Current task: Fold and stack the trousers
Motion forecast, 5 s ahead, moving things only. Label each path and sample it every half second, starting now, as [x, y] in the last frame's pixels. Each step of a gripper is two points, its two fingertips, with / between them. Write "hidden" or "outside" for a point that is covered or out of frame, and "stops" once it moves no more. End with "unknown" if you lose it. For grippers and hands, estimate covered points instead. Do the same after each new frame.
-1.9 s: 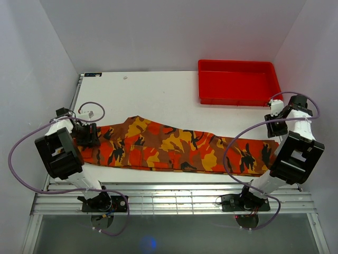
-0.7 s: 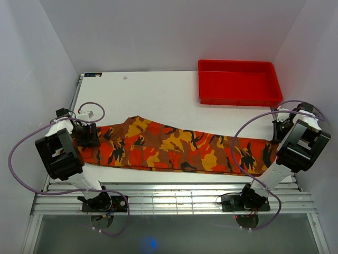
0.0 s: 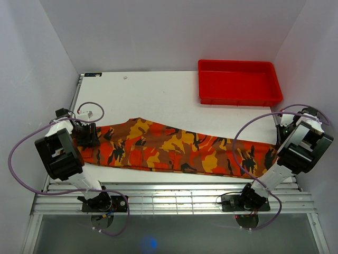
orange camouflage trousers: [175, 149] [175, 149] [176, 148] [179, 144] [176, 141] [170, 141] [170, 141] [171, 141] [174, 140] [162, 141] [152, 140]
robot's left gripper: [91, 146]/[99, 145] [91, 134]/[101, 134] [102, 146]/[110, 148] [99, 144]/[108, 143] [90, 146]/[101, 144] [76, 148]/[86, 144] [77, 148]/[87, 143] [81, 146]/[92, 143] [91, 140]/[102, 138] [95, 144]/[106, 142] [96, 146]/[107, 144]
robot's right gripper: [277, 148]/[278, 149] [265, 139]/[279, 138] [241, 160]/[250, 156] [243, 141]/[254, 138] [275, 135]/[289, 135] [272, 142]/[282, 143] [262, 144]/[270, 146] [262, 144]/[262, 144] [282, 136]/[282, 136] [219, 126]/[219, 126] [180, 132]/[180, 132]

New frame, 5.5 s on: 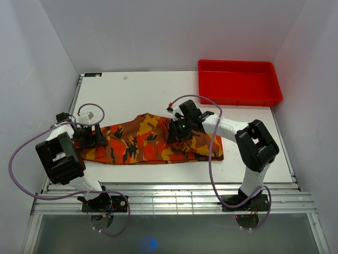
orange camouflage trousers: [149, 141] [149, 141] [149, 141] [149, 141] [149, 141] [149, 141] [149, 141] [149, 141] [149, 141] [154, 141] [166, 141]
robot's left gripper: [96, 146]/[107, 144] [96, 146]/[107, 144] [99, 135]/[110, 136] [130, 132]/[135, 134] [162, 145]/[166, 144] [159, 144]/[165, 144] [159, 140]/[164, 141] [149, 136]/[155, 136] [110, 128]/[116, 125] [82, 135]/[87, 129] [78, 146]/[85, 141]
robot's right gripper: [168, 142]/[168, 142] [163, 140]/[169, 137] [209, 135]/[213, 133] [210, 151]/[212, 151] [212, 151]/[213, 151] [223, 139]/[230, 139] [212, 127]/[215, 129] [213, 130]/[216, 132] [223, 140]/[228, 142] [215, 142]/[217, 143] [234, 140]/[234, 140]

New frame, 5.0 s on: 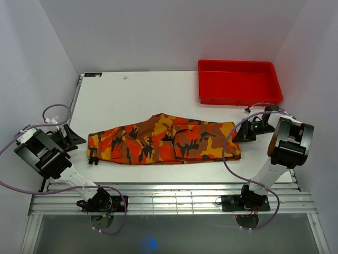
orange camouflage trousers: [165, 141] [173, 138] [168, 137] [160, 135] [164, 132] stops
robot's left gripper: [78, 146]/[85, 140] [97, 149]/[103, 146] [105, 147]/[105, 147] [116, 144]/[116, 144] [130, 142]/[130, 142] [135, 141]/[135, 141] [135, 141]/[135, 141] [135, 141]/[136, 140] [114, 136]/[118, 133] [122, 130]/[128, 127] [129, 136]/[134, 132]
robot's right gripper: [232, 141]/[232, 141] [238, 127]/[238, 127] [216, 113]/[216, 113] [178, 108]/[178, 108] [153, 114]/[153, 114] [146, 124]/[146, 124] [142, 129]/[142, 129] [135, 135]/[138, 134] [139, 117]/[146, 112] [193, 125]/[199, 120] [191, 126]/[196, 123]

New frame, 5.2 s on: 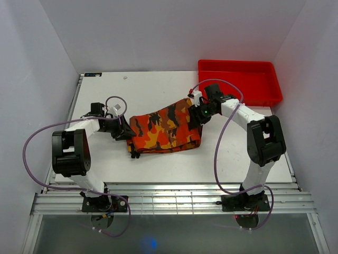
orange camouflage trousers: [164, 130] [164, 129] [163, 129] [162, 129] [162, 129] [164, 133] [164, 136] [164, 137] [164, 136] [163, 136] [158, 134]
robot's left gripper: [132, 138]/[136, 135] [138, 134]/[138, 134] [132, 131]/[132, 131] [129, 142]/[131, 139] [110, 122]/[118, 119] [135, 141]/[138, 138] [124, 127]/[129, 124] [139, 136]/[144, 133] [133, 134]/[142, 131] [142, 138]/[148, 135] [122, 139]/[128, 133]
robot's right gripper: [189, 128]/[195, 124] [188, 128]/[194, 124] [188, 128]/[195, 125] [187, 130]/[194, 127] [184, 122]/[188, 118] [184, 143]/[187, 143] [179, 133]/[184, 132] [181, 121]/[185, 121] [182, 117]/[187, 116] [189, 153]/[192, 154] [181, 147]/[185, 147]

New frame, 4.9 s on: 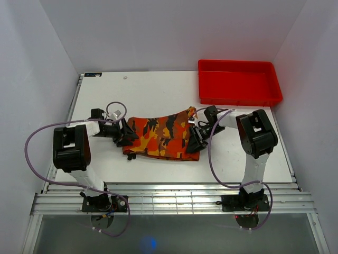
orange camouflage trousers: [162, 136] [148, 128] [147, 126] [140, 114] [122, 93] [117, 89] [113, 85] [108, 87] [105, 89] stops
robot's left gripper: [132, 144]/[138, 138] [111, 111]/[125, 110] [136, 139]/[152, 138] [123, 127]/[137, 124] [103, 104]/[117, 103] [98, 97]/[111, 96] [96, 97]/[108, 95] [92, 102]/[103, 98] [90, 104]/[104, 100] [81, 76]/[98, 76] [87, 131]/[101, 128]
robot's right gripper: [186, 152]/[189, 153] [169, 140]/[175, 140] [202, 116]/[210, 115] [203, 121]/[212, 121] [205, 122]/[213, 121] [206, 123]/[214, 122] [206, 124]/[215, 123] [206, 124]/[215, 123] [208, 119]/[218, 117] [218, 107]/[231, 101] [221, 124]/[234, 117]

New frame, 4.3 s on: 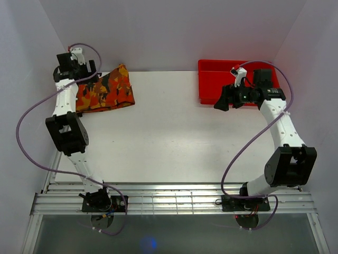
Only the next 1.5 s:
robot's left gripper: [83, 80]/[99, 79] [89, 121]/[102, 119] [84, 118]/[97, 116] [85, 108]/[98, 106]
robot's right gripper: [214, 106]/[225, 102] [221, 120]/[234, 114] [222, 125]/[234, 118] [222, 125]/[234, 118]

